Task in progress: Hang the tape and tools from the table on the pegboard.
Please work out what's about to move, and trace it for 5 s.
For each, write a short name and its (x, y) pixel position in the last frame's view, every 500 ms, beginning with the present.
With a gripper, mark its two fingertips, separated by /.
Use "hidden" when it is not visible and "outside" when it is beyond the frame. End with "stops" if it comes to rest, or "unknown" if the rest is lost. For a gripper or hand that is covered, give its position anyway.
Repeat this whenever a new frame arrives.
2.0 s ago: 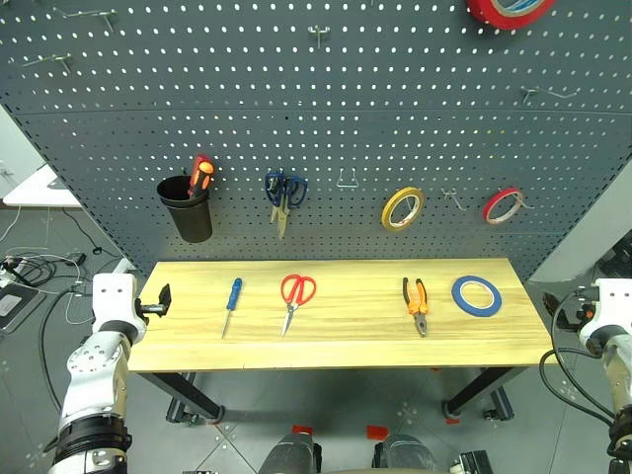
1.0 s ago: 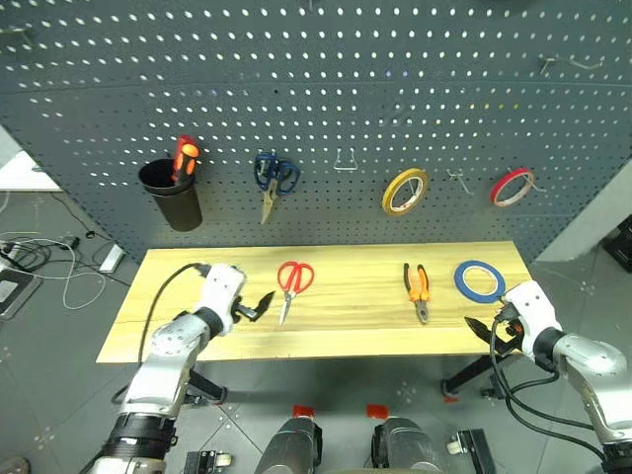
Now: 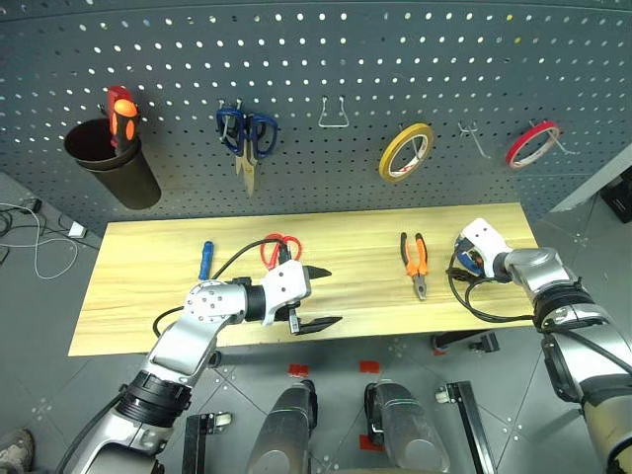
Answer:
blue tape roll: (480, 255) (478, 255) (478, 253) (478, 252) (480, 252) (480, 251) (479, 250) (481, 248) (496, 213) (514, 152) (477, 160)
blue screwdriver: (204, 273) (205, 272) (206, 270) (206, 268) (207, 266) (206, 265) (206, 263) (210, 261) (205, 263) (204, 263) (200, 266)
left gripper: (333, 274)/(343, 318) (326, 275)/(337, 318) (326, 273)/(337, 317) (327, 268)/(338, 313) (327, 264)/(339, 309) (332, 262)/(343, 307) (335, 263)/(348, 308) (327, 261)/(343, 304) (322, 231)/(345, 272) (339, 209)/(363, 250) (339, 211)/(361, 252)
right gripper: (469, 256)/(446, 272) (468, 258)/(459, 276) (467, 258)/(450, 279) (465, 259)/(439, 284) (466, 258)/(439, 285) (470, 251)/(450, 272) (471, 255)/(460, 271) (475, 260)/(469, 269) (487, 239)/(484, 247) (489, 174)/(487, 186) (463, 181)/(443, 195)

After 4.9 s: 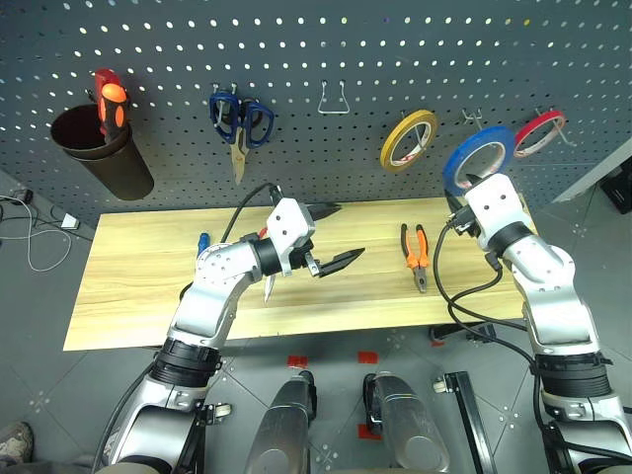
blue tape roll: (479, 161) (469, 155) (460, 148) (454, 143) (459, 144) (465, 152) (473, 156) (469, 154) (469, 152) (468, 152) (463, 151)
orange and black pliers: (417, 257) (414, 256) (410, 255) (407, 253) (386, 223) (336, 113) (324, 36) (329, 52) (334, 67) (340, 90) (337, 95)
left gripper: (343, 207)/(365, 249) (326, 224)/(345, 266) (310, 241)/(324, 283) (298, 254)/(310, 295) (258, 240)/(285, 273) (219, 220)/(259, 243) (218, 199)/(262, 223) (236, 197)/(277, 224) (248, 199)/(286, 226) (238, 238)/(277, 250) (253, 271)/(284, 279)
right gripper: (467, 175)/(446, 190) (448, 204)/(430, 218) (429, 233)/(414, 246) (412, 260)/(404, 270) (393, 239)/(386, 246) (345, 140)/(335, 145) (333, 68)/(321, 73) (338, 84)/(325, 89) (343, 98)/(327, 104) (356, 152)/(331, 154) (342, 239)/(313, 263)

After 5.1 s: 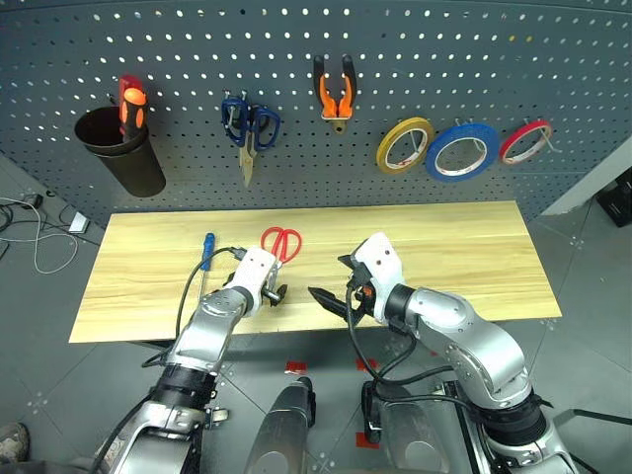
red-handled scissors: (278, 257) (278, 260) (271, 259) (252, 242) (217, 164) (235, 151) (242, 155) (242, 148) (244, 145) (232, 141) (237, 145)
blue screwdriver: (205, 266) (204, 268) (207, 268) (209, 266) (209, 267) (204, 269) (205, 269) (202, 268) (203, 265) (196, 267) (160, 259)
left gripper: (258, 276)/(286, 284) (271, 276)/(281, 278) (261, 275)/(267, 277) (239, 263)/(245, 265) (199, 193)/(207, 195) (214, 183)/(223, 187) (218, 188)/(244, 204) (168, 275)/(214, 276) (166, 256)/(207, 257) (191, 263)/(202, 263) (155, 257)/(165, 258)
right gripper: (338, 258)/(308, 287) (344, 263)/(317, 295) (349, 261)/(325, 297) (359, 237)/(332, 278) (384, 193)/(349, 232) (377, 189)/(343, 227) (363, 188)/(329, 228) (337, 232)/(305, 265) (282, 253)/(257, 287) (284, 255)/(259, 289) (299, 231)/(272, 270)

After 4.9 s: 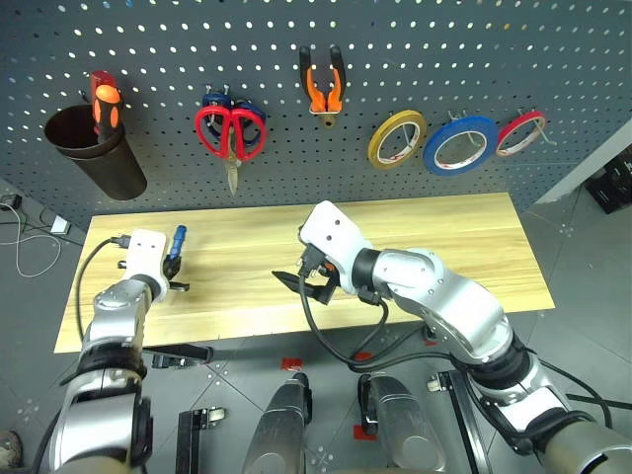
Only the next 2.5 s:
blue tape roll: (460, 145) (471, 162) (463, 164) (445, 160) (448, 161) (449, 165)
orange and black pliers: (324, 88) (347, 103) (345, 107) (327, 106) (327, 109) (329, 115)
red-handled scissors: (231, 143) (259, 150) (259, 151) (242, 154) (244, 156) (248, 160)
blue screwdriver: (173, 257) (108, 269) (83, 88) (83, 71) (99, 114) (120, 150)
left gripper: (169, 256)/(178, 257) (102, 264)/(114, 264) (79, 90)/(94, 92) (78, 73)/(93, 75) (108, 109)/(143, 114) (139, 178)/(196, 178)
right gripper: (299, 236)/(272, 273) (300, 212)/(272, 261) (294, 185)/(260, 230) (293, 178)/(258, 221) (308, 191)/(273, 232) (334, 211)/(298, 249)

